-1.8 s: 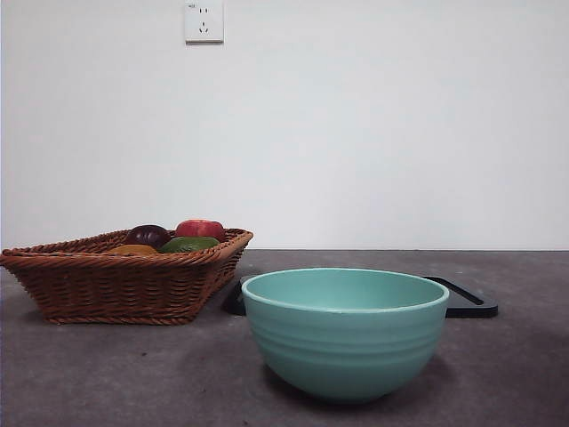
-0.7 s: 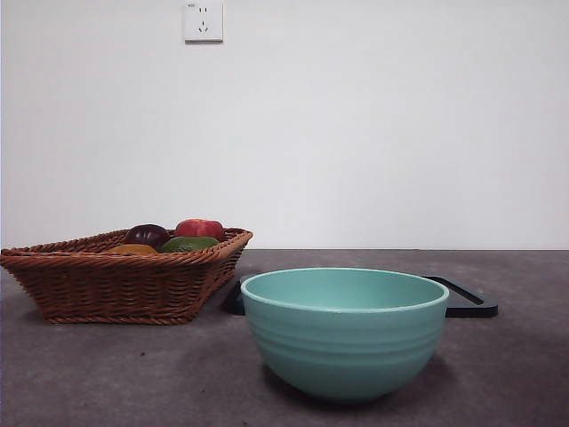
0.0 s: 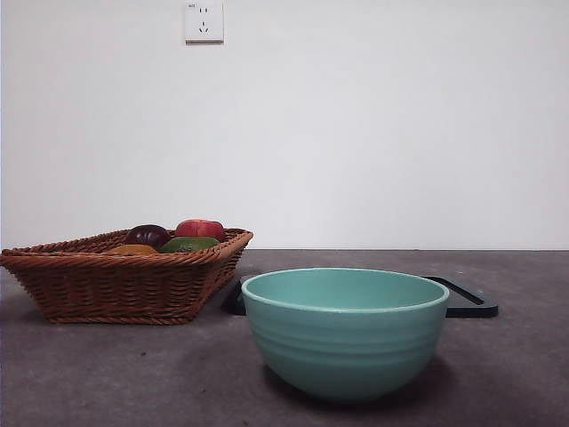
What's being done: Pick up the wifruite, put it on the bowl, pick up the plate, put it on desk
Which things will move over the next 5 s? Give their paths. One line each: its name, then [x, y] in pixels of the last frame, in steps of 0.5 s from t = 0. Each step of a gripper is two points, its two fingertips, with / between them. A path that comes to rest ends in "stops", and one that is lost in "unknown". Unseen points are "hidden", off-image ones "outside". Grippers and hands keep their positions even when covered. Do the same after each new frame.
brown kiwifruit: [131, 265] [131, 265] [131, 265] [131, 265] [131, 265] [131, 265] [131, 265] [131, 265] [134, 224] [223, 188] [316, 249]
left gripper: outside outside outside outside outside [24, 63]/[77, 20] [83, 159]/[161, 139] [98, 250]/[167, 245] [111, 219]/[168, 224] [199, 178]/[262, 183] [291, 243]/[363, 251]

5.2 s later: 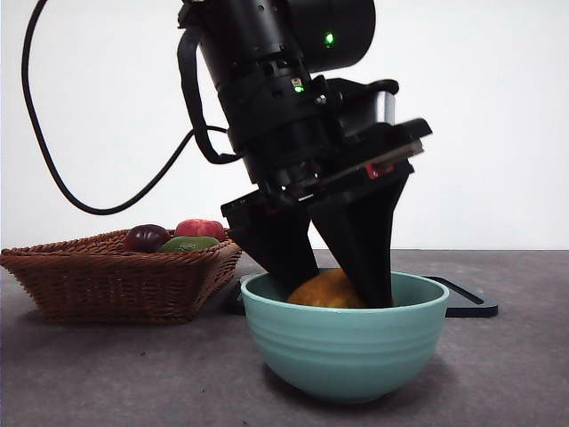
brown kiwifruit: [338, 305] [345, 325] [354, 329] [354, 329] [354, 329] [354, 329] [354, 329] [354, 329] [354, 329] [354, 329] [354, 324]
left gripper: [314, 300]/[385, 316] [314, 315]/[399, 323] [280, 144]/[356, 123] [147, 40]/[197, 0] [75, 77]/[106, 0] [64, 83]/[94, 0] [60, 85]/[89, 0] [64, 83]/[92, 0] stops
right gripper: outside outside outside outside outside outside [499, 82]/[560, 149] [447, 191]/[511, 233] [396, 261]/[444, 278] [390, 300]/[428, 303] [392, 298]/[405, 303]

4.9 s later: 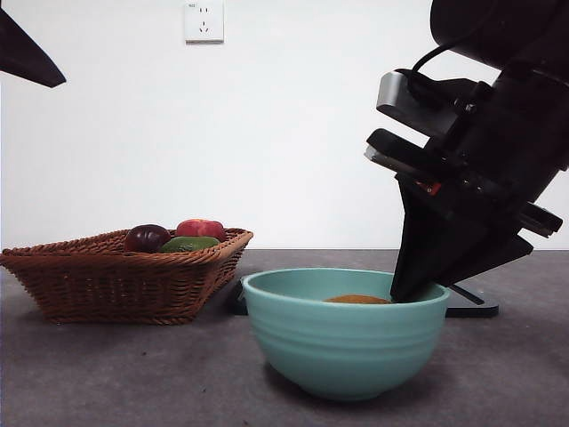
brown kiwifruit: [357, 327] [336, 302] hidden hidden hidden hidden hidden hidden hidden hidden hidden
teal bowl: [346, 330] [324, 306] [324, 224] [333, 240] [340, 262] [344, 269] stops
right gripper: [395, 302]/[407, 306] [374, 275]/[387, 280] [371, 206]/[381, 211] [371, 224]/[380, 227] [377, 245]/[385, 248] [375, 251]/[390, 255] [374, 252]/[398, 256] [392, 161]/[417, 168] [431, 46]/[459, 61] [485, 0]/[508, 2] [524, 21]/[547, 56]

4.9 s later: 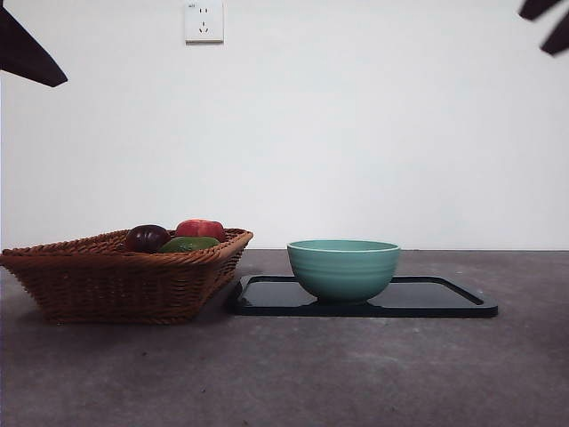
left gripper: [66, 82]/[93, 0] [66, 82]/[93, 0] [66, 82]/[93, 0] [66, 82]/[93, 0] [110, 55]/[138, 0] [214, 46]/[251, 2] [300, 147]/[345, 123] [320, 216]/[361, 207] [334, 257]/[372, 258] [336, 267]/[369, 268] [325, 206]/[356, 204]
right gripper: [522, 17]/[545, 52] [534, 37]/[553, 72] [534, 37]/[553, 72] [534, 37]/[553, 72] [534, 37]/[553, 72] [532, 17]/[549, 59] outside outside outside outside outside

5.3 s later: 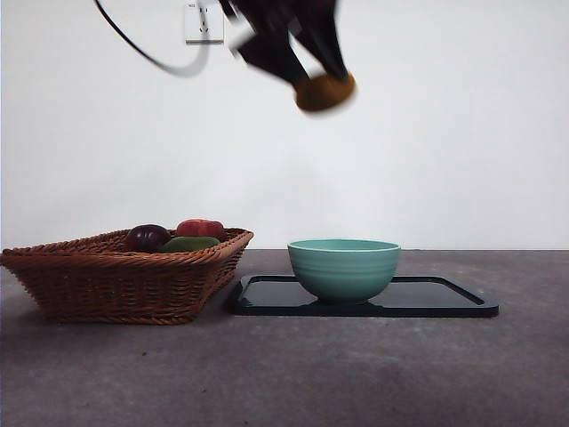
brown kiwifruit: [325, 93] [203, 38] [141, 139] [127, 245] [138, 265] stops
left gripper: [307, 86]/[343, 80] [178, 30]/[226, 26] [116, 130]/[167, 131] [106, 239]/[152, 240] [110, 249]/[166, 245] [96, 154]/[168, 117] [69, 56]/[128, 9] [57, 36]/[111, 0] stops
right gripper: outside outside outside outside outside outside outside outside outside [400, 105]/[441, 123] [380, 205]/[416, 215]

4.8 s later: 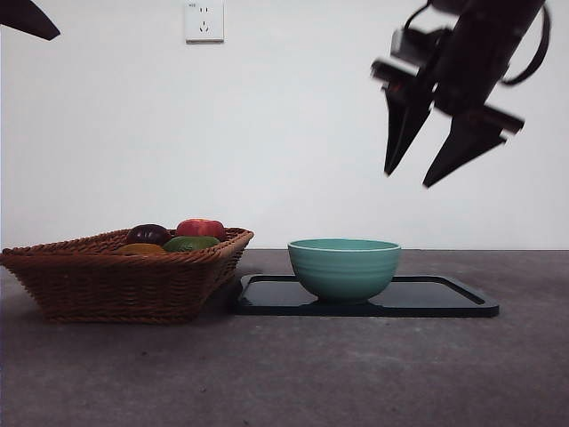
teal bowl: [344, 270] [344, 270] [353, 228] [376, 116] [410, 117] [363, 301] [354, 331] stops
right gripper: [387, 174]/[425, 186] [371, 243]/[404, 251] [391, 218]/[399, 221] [421, 106]/[431, 110] [460, 98]/[476, 104] [408, 283]/[422, 288] [393, 297]/[424, 298] [401, 124]/[439, 137] outside outside outside

